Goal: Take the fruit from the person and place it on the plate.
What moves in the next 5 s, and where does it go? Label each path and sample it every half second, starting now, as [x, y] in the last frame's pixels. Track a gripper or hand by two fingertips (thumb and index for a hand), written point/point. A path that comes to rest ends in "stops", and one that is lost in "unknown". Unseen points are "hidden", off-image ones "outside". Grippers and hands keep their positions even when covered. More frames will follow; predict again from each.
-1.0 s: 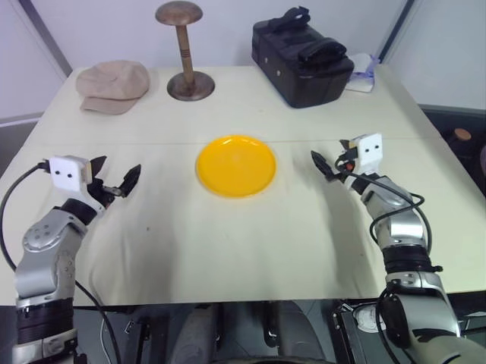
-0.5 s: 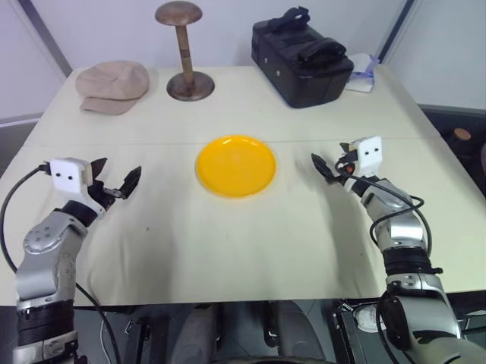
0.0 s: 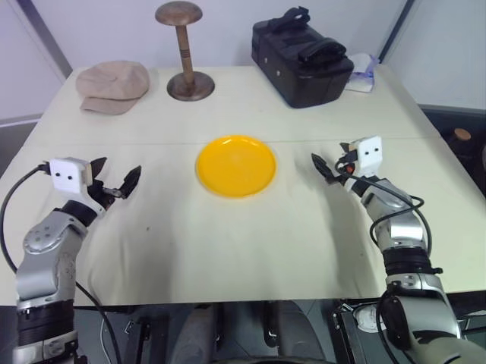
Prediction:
yellow-red mango: hidden hidden hidden [206, 88] [204, 85] [206, 85] [207, 98] [203, 102] [206, 110] [233, 146] [233, 164]
left gripper: [107, 157]/[141, 165] [106, 156]/[141, 165] [106, 157]/[140, 165] [106, 158]/[140, 166] [108, 155]/[141, 165] [167, 108]/[191, 132] [188, 93]/[212, 114] [193, 92]/[219, 111] [203, 98]/[228, 117] [235, 128]/[252, 150] [227, 125]/[246, 148]
right gripper: [311, 153]/[339, 143] [311, 153]/[339, 143] [312, 153]/[340, 143] [312, 152]/[340, 143] [294, 159]/[314, 142] [292, 156]/[314, 138] [290, 162]/[312, 143] stops
human hand: outside outside outside [199, 62]/[207, 99] [197, 58]/[206, 96] [198, 58]/[207, 97] [199, 72]/[210, 108] [194, 74]/[207, 110] [197, 71]/[204, 102] outside outside

